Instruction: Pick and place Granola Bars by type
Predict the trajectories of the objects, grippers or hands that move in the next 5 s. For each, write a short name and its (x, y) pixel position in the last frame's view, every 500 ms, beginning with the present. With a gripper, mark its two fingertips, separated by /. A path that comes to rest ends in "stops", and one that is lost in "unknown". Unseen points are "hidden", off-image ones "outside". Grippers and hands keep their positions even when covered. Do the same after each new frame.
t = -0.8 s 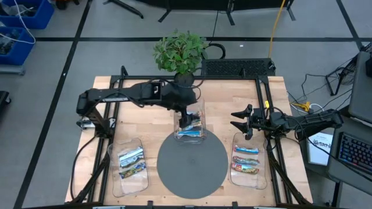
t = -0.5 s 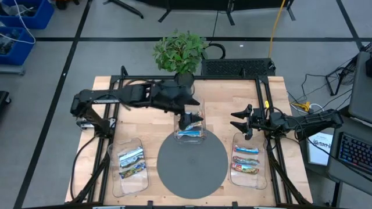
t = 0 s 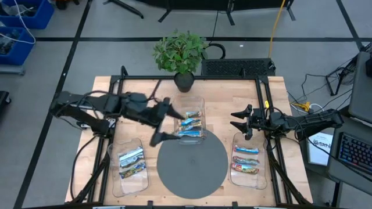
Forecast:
robot's left gripper: (186, 119)/(182, 138) (165, 131)/(159, 148) (156, 134)/(149, 148) (151, 134)/(145, 148) (148, 117)/(146, 131) (146, 113)/(145, 127) (145, 112)/(146, 126) (145, 112)/(145, 126) (145, 112)/(145, 126) (142, 105)/(145, 119) (142, 104)/(145, 119)

